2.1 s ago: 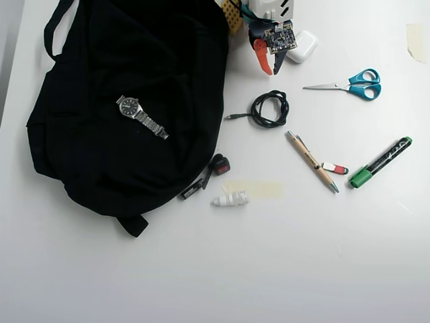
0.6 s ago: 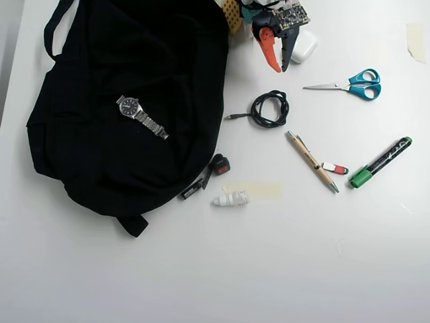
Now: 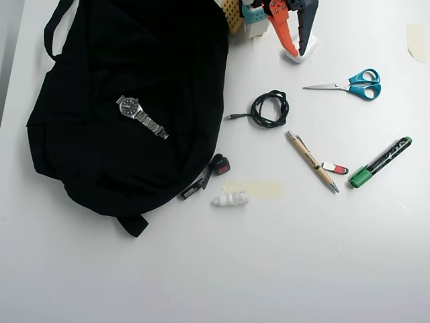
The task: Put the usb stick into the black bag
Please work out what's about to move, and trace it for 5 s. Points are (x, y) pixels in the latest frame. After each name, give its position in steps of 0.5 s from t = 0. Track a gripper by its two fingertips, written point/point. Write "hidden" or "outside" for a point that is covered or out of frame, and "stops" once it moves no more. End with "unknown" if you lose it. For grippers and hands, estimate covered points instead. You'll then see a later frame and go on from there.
gripper with orange and dark blue fingers: (296, 56)/(301, 55) (326, 73)/(326, 60) (356, 89)/(351, 64) (366, 121)/(361, 92) (371, 156)/(367, 126) (366, 169)/(364, 139) (360, 177)/(360, 146) (353, 184)/(355, 153) (343, 183)/(347, 155) (339, 183)/(343, 156) (339, 184)/(343, 157)

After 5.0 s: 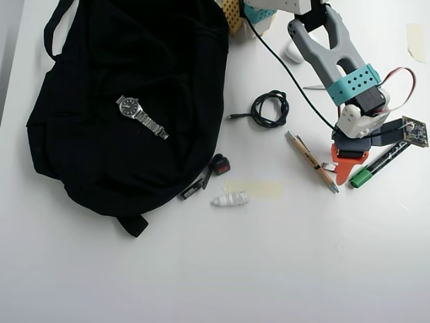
red and silver usb stick: (335, 168) (335, 168) (335, 168) (335, 168) (335, 168) (335, 168) (335, 167) (335, 166) (335, 166) (332, 153) (302, 162)
gripper with orange and dark blue fingers: (339, 184)/(343, 157) (340, 183)/(344, 156) (343, 181)/(347, 153) (340, 183)/(343, 157) (338, 180)/(341, 159) (336, 177)/(338, 162) (336, 174)/(338, 163) (337, 171)/(338, 162) (337, 171)/(338, 162) (333, 159)/(335, 151) (301, 166)/(305, 159)

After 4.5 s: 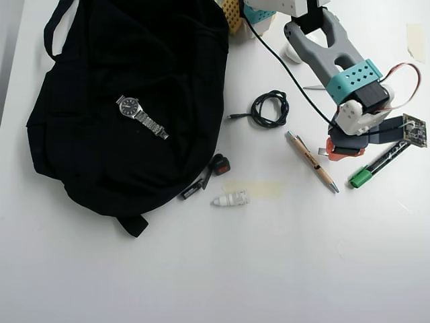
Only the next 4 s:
red and silver usb stick: (332, 153) (302, 162) (272, 170) (203, 144) (134, 117) (136, 136) (144, 157) stops
gripper with orange and dark blue fingers: (333, 159)/(335, 151) (301, 166)/(305, 159) (268, 173)/(275, 168) (198, 144)/(207, 144) (127, 115)/(139, 120) (181, 94)/(193, 98) (273, 75)/(280, 75) (263, 70)/(268, 70) (257, 75)/(262, 76)

